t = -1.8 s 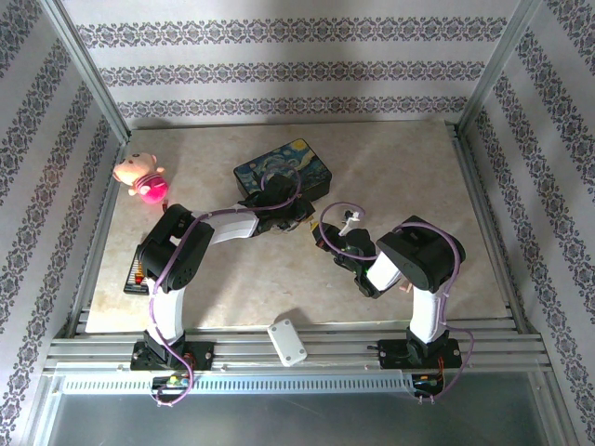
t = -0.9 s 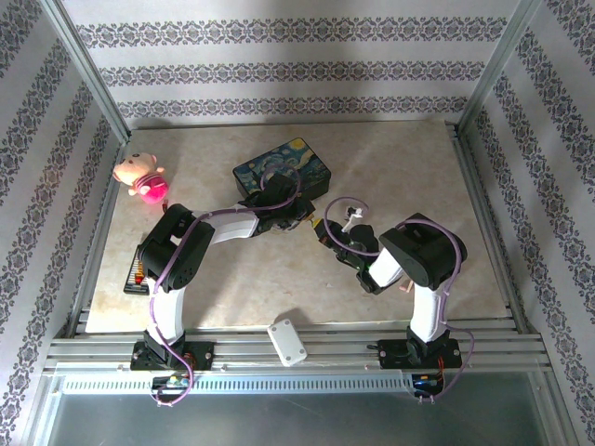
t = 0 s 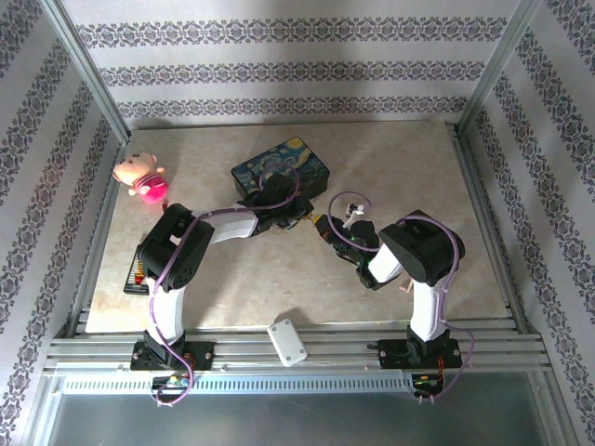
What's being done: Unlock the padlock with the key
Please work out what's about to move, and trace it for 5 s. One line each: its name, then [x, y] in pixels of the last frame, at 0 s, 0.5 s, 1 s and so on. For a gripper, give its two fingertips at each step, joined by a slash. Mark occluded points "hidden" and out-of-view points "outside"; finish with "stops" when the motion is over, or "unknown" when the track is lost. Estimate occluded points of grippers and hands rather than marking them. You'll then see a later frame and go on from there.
small brass padlock: [307, 214] [307, 214] [309, 213] [309, 213] [312, 212] [314, 212] [315, 211] [317, 210] stops
small metal key: [313, 218] [314, 218] [313, 219] [314, 220] [320, 221] [322, 221] [320, 216] [320, 216] [330, 220] [338, 219] [337, 211]
robot's left gripper: [305, 215]/[311, 211] [306, 214]/[311, 209] [307, 214]/[312, 208] [307, 213]/[312, 208] [313, 213]/[317, 208] [313, 213]/[317, 208] [313, 213]/[318, 208] [315, 213]/[319, 207] [318, 214]/[323, 208] [298, 220]/[306, 213] [310, 204]/[318, 201]
robot's right gripper: [316, 217]/[316, 217] [318, 215]/[318, 215] [316, 218]/[316, 218] [316, 218]/[316, 218] [325, 222]/[325, 222] [326, 220]/[326, 220] [322, 216]/[322, 216] [322, 217]/[322, 217] [331, 221]/[331, 221] [346, 220]/[346, 220] [336, 206]/[336, 206]

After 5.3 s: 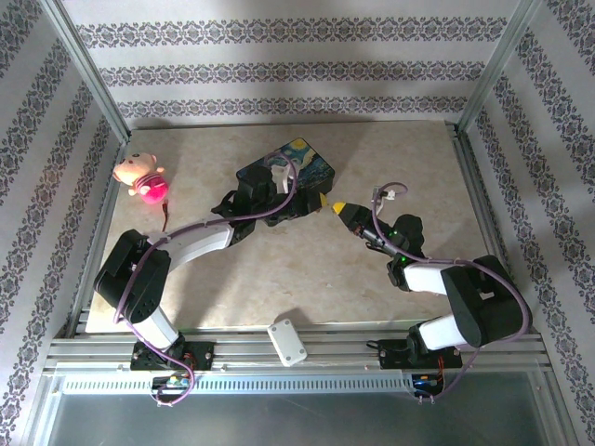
small metal key: [332, 205] [329, 201] [329, 199] [330, 198] [330, 197] [329, 197] [332, 200] [337, 205] [343, 211] [355, 223] [368, 237]
robot's left gripper: [318, 203]/[325, 201] [325, 204]/[330, 203] [329, 201]/[329, 201] [326, 196]/[326, 196] [328, 191]/[328, 191] [328, 191]/[328, 191] [327, 192]/[327, 192] [321, 194]/[326, 190] [298, 199]/[311, 191] [304, 216]/[322, 210] [303, 213]/[322, 207]
robot's right gripper: [335, 205]/[335, 205] [334, 200]/[334, 200] [333, 201]/[333, 201] [333, 200]/[333, 202] [333, 200]/[334, 201] [330, 199]/[331, 200] [331, 198]/[332, 198] [334, 200]/[334, 200] [344, 214]/[344, 214] [364, 228]/[364, 228] [369, 240]/[369, 240]

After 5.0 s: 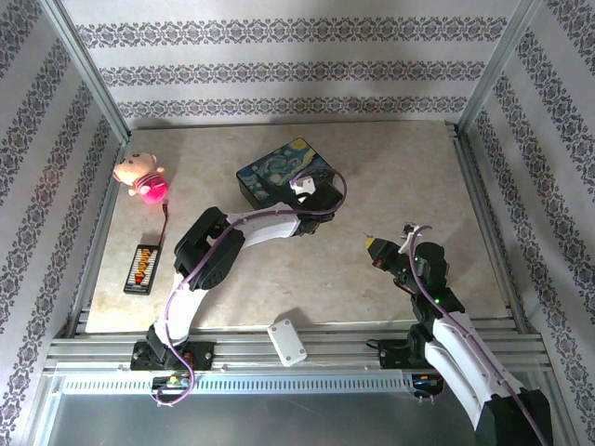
small metal key: [368, 237] [365, 235] [364, 232] [363, 231] [363, 230] [363, 230] [363, 230] [359, 230] [343, 234] [328, 229] [323, 222]
robot's left gripper: [303, 213]/[322, 207] [275, 225]/[292, 220] [290, 216]/[319, 207] [286, 211]/[309, 202] [280, 218]/[302, 210] [290, 213]/[304, 208] [292, 214]/[303, 210] [295, 217]/[302, 214] [301, 220]/[308, 216] [307, 218]/[313, 214] [310, 215]/[315, 210]
robot's right gripper: [368, 240]/[368, 240] [367, 240]/[367, 240] [367, 237]/[367, 237] [365, 236]/[365, 236] [365, 235]/[365, 235] [365, 234]/[365, 234] [365, 234]/[365, 234] [363, 233]/[363, 233] [346, 241]/[346, 241] [330, 235]/[330, 235] [322, 225]/[322, 225]

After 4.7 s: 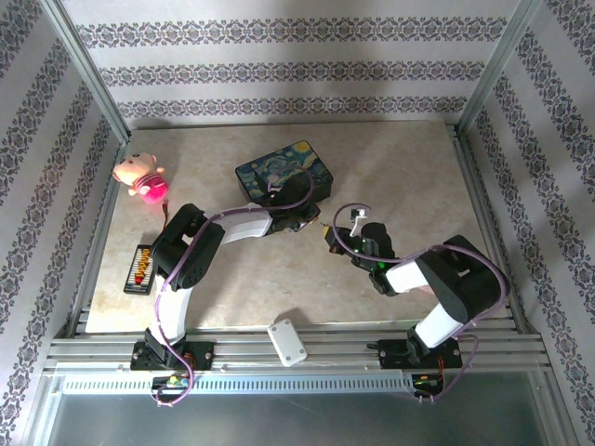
small brass padlock: [311, 219] [313, 217] [314, 213] [315, 210] [317, 209] [315, 205] hidden hidden hidden hidden hidden
small metal key: [324, 224] [323, 220] [325, 219] [325, 219] [323, 216] [330, 216] [338, 213] stops
robot's left gripper: [309, 217]/[314, 212] [310, 214]/[315, 210] [311, 212]/[315, 207] [311, 210]/[315, 204] [312, 208]/[315, 203] [314, 206]/[317, 202] [304, 215]/[316, 206] [310, 202]/[318, 197] [310, 201]/[312, 200] [299, 221]/[308, 217] [279, 226]/[297, 218]
robot's right gripper: [326, 229]/[326, 229] [322, 225]/[322, 225] [328, 225]/[328, 225] [325, 224]/[325, 224] [321, 220]/[321, 220] [326, 222]/[326, 222] [339, 219]/[339, 219] stops

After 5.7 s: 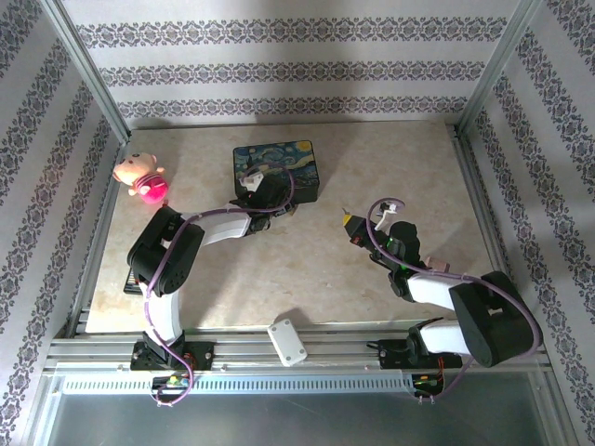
small brass padlock: [291, 209] hidden hidden hidden hidden hidden hidden [302, 224] [308, 222] [311, 219] [311, 218]
small metal key: [345, 212] [347, 214] [347, 215] [347, 216] [347, 216] [341, 218] [324, 231] [315, 230] [315, 227] stops
robot's left gripper: [257, 209]/[283, 199] [270, 209]/[299, 202] [264, 211]/[286, 208] [270, 212]/[287, 209] [274, 212]/[287, 210] [280, 212]/[284, 211] [294, 220]/[300, 217] [300, 223]/[306, 219] [306, 220]/[312, 216] stops
robot's right gripper: [345, 218]/[345, 218] [348, 220]/[348, 220] [348, 221]/[348, 221] [347, 223]/[347, 223] [347, 221]/[347, 221] [342, 225]/[342, 225] [325, 236]/[325, 236] [315, 234]/[315, 234] [316, 234]/[316, 234] stops

